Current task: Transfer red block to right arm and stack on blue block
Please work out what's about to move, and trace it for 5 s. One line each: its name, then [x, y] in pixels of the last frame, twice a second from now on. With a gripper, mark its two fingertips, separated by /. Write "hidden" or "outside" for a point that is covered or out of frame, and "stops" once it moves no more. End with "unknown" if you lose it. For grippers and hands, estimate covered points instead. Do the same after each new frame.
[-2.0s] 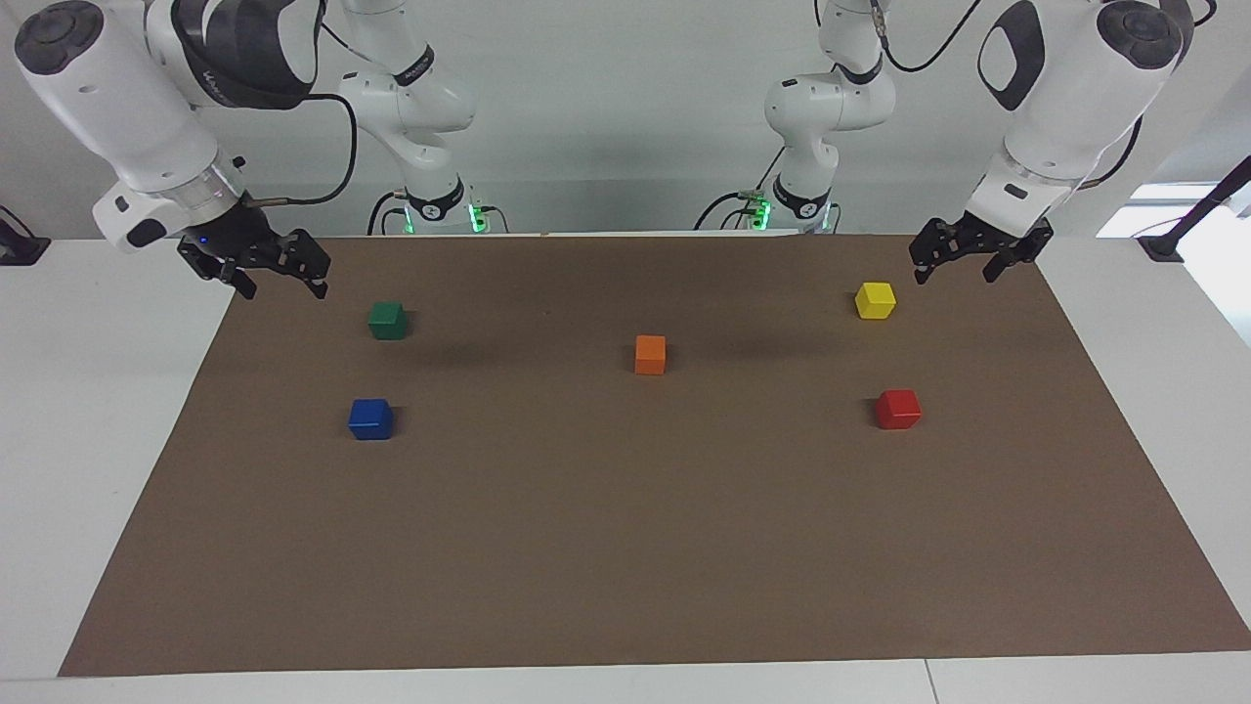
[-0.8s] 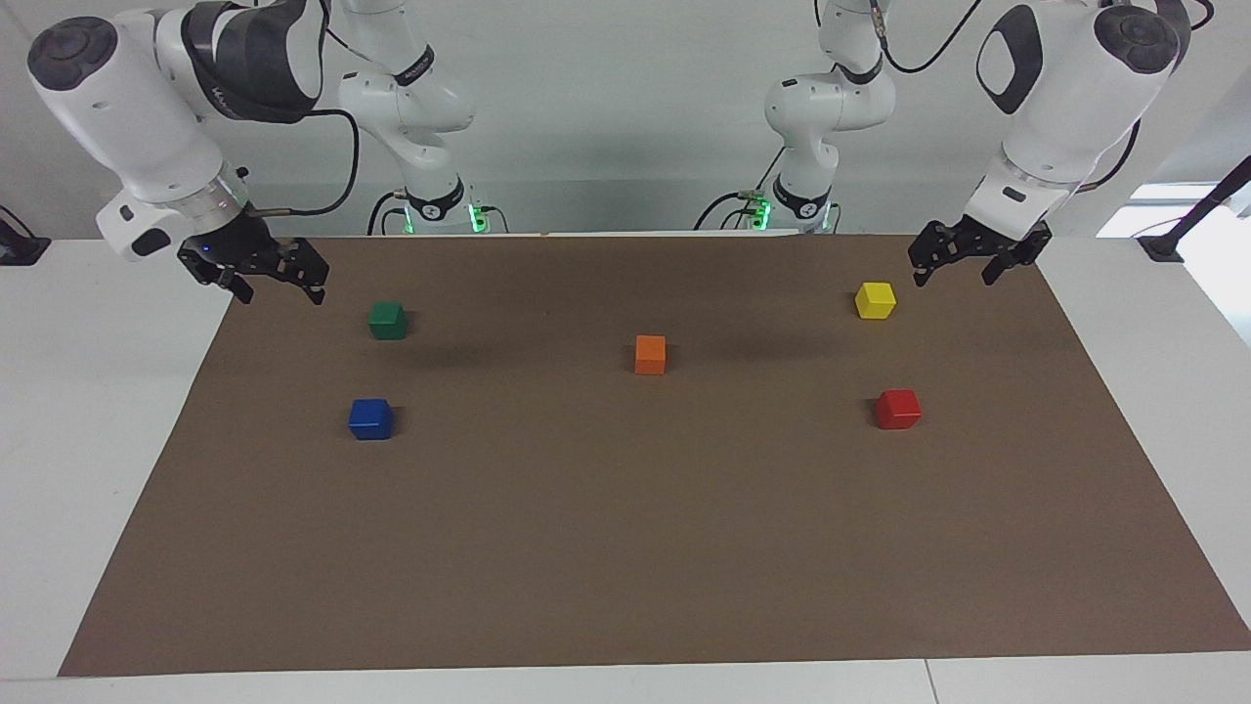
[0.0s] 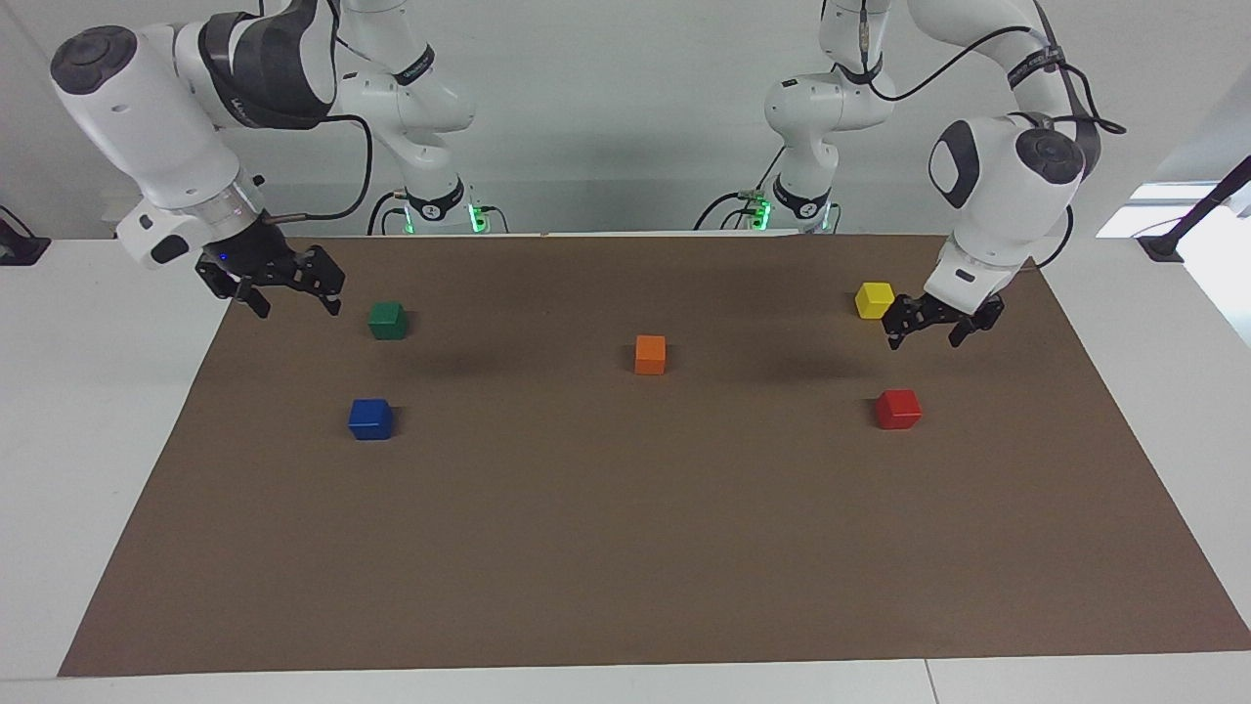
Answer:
red block: [897, 409] [897, 409] [897, 409] [896, 393] [894, 353] [859, 316] [833, 304] [807, 292] [801, 291] [796, 291] [787, 287]
robot's left gripper: [896, 343]/[952, 340] [882, 385]/[934, 382] [873, 403]/[925, 400] [874, 409]/[903, 406] [877, 363]/[902, 351] [808, 307]/[823, 286] [808, 307]/[823, 286] [786, 300]/[797, 275] [784, 301]/[794, 276] [784, 301]/[794, 276] [776, 305]/[782, 278]
robot's right gripper: [266, 310]/[332, 308] [401, 337]/[441, 307] [498, 331]/[504, 285] [559, 329]/[536, 289] [605, 315]/[573, 279] [627, 315]/[595, 283] [640, 308]/[609, 275] stops

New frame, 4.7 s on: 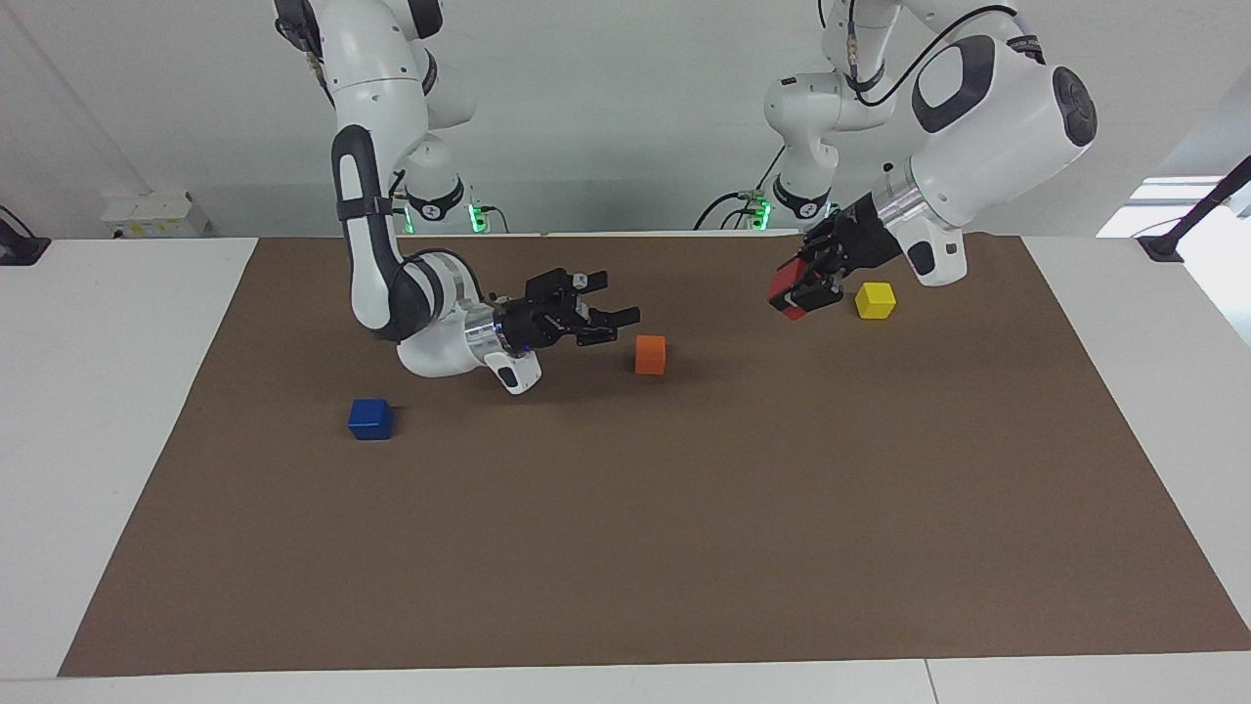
red block: [794, 291] [782, 284] [768, 278] [717, 298] [668, 315] [639, 297] stops
robot's left gripper: [782, 302]/[790, 276] [756, 303]/[759, 279] [753, 291]/[753, 267] [712, 320]/[696, 292] [667, 342]/[650, 311] [632, 321]/[621, 289] [630, 323]/[618, 291] [627, 329]/[615, 298] [626, 329]/[615, 298] [626, 329]/[615, 299] [623, 328]/[608, 283]
robot's right gripper: [638, 312]/[608, 279] [640, 316]/[612, 283] [641, 317]/[614, 285] [641, 320]/[614, 288] [646, 322]/[621, 290] [646, 323]/[622, 290] [653, 325]/[631, 293] [654, 324]/[639, 301] [653, 325]/[639, 302] [653, 325]/[639, 302] [662, 325]/[650, 305]

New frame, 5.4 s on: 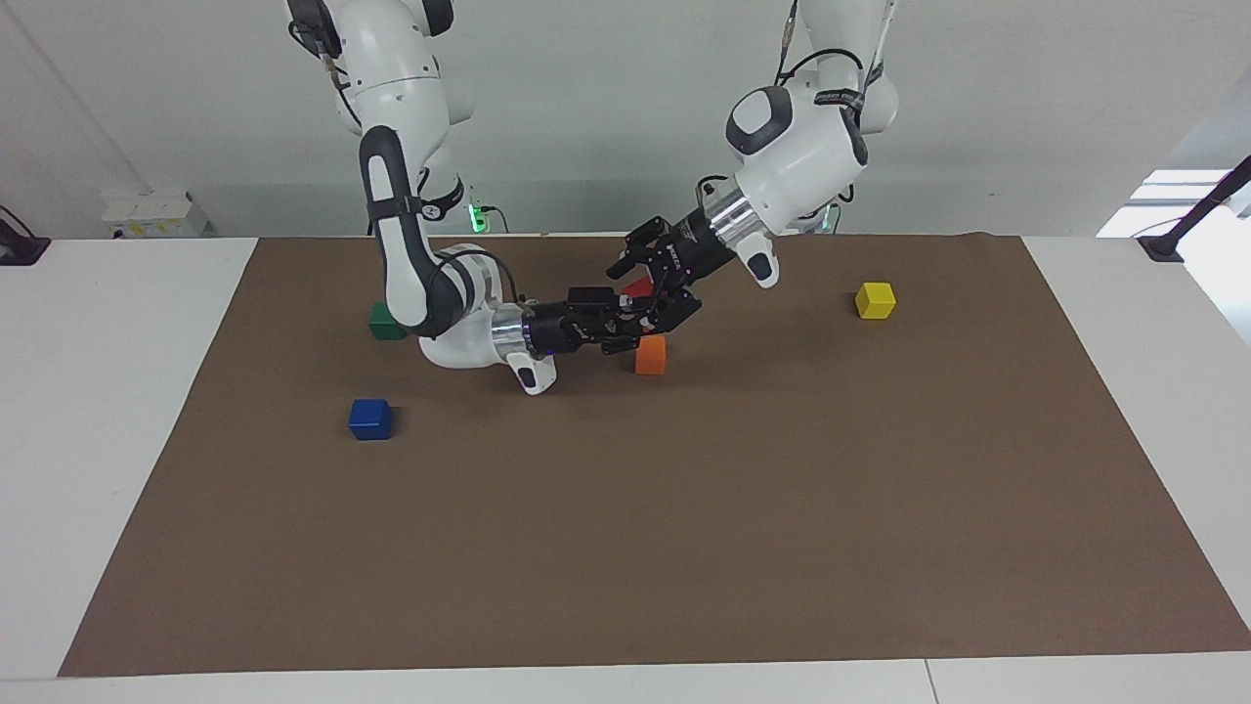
red block: [637, 305] [645, 314] [590, 334] [476, 334] [415, 335] [348, 353] [309, 362] [305, 369] [314, 382] [326, 401] [339, 405]
robot's left gripper: [626, 330]/[609, 279] [707, 297]/[694, 248] [828, 296]/[827, 253] [884, 297]/[920, 269] [924, 295]/[980, 279] [923, 326]/[982, 313] [894, 304]/[955, 293] [906, 303]/[966, 293] [913, 287]/[976, 278] [925, 279]/[988, 269] [927, 281]/[990, 271]
robot's right gripper: [664, 324]/[652, 304] [660, 336]/[650, 316] [594, 359]/[595, 339] [480, 360]/[490, 347] [403, 352]/[430, 348] [340, 377]/[375, 375] [296, 384]/[333, 378] [294, 388]/[331, 382] [304, 394]/[340, 392] [313, 417]/[348, 419] [325, 420]/[359, 422]

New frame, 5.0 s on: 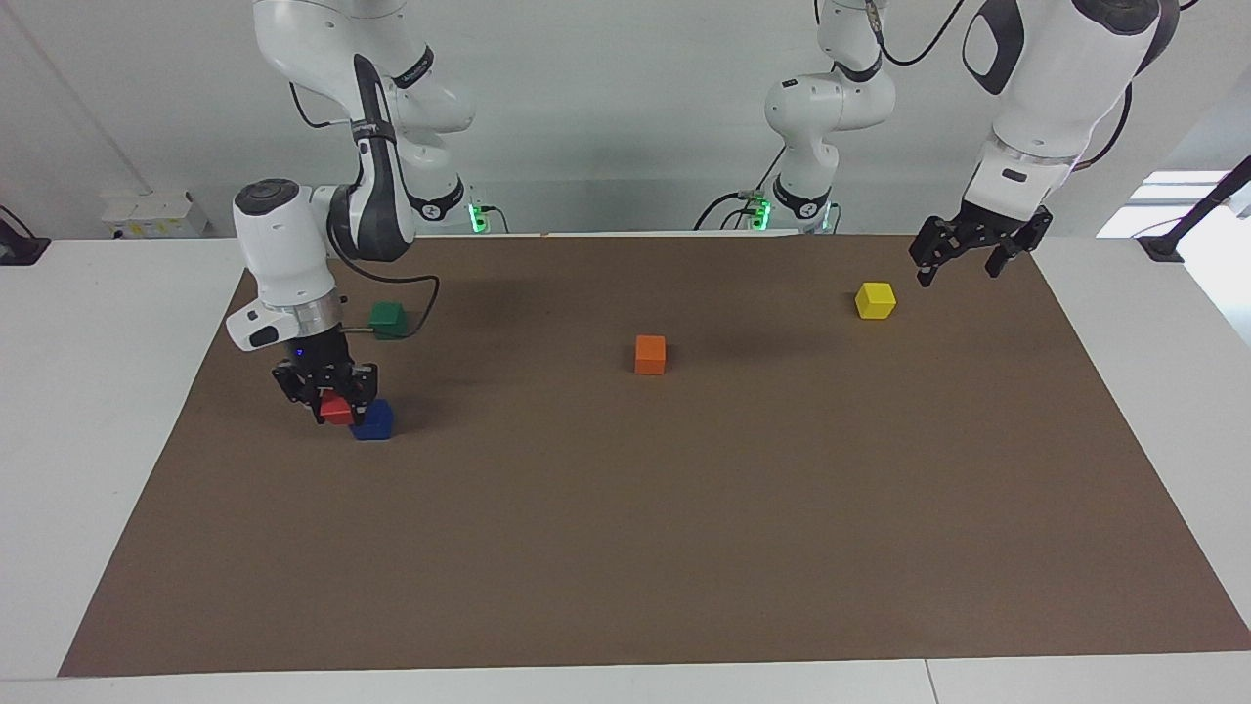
robot's right gripper: [324, 421]/[358, 423] [331, 420]/[364, 423] [339, 419]/[372, 422] [341, 419]/[373, 422] [341, 419]/[373, 423] [340, 419]/[372, 423] [329, 413]/[377, 418] [297, 391]/[351, 400] [285, 337]/[343, 346] [267, 307]/[331, 312] [246, 296]/[313, 303]

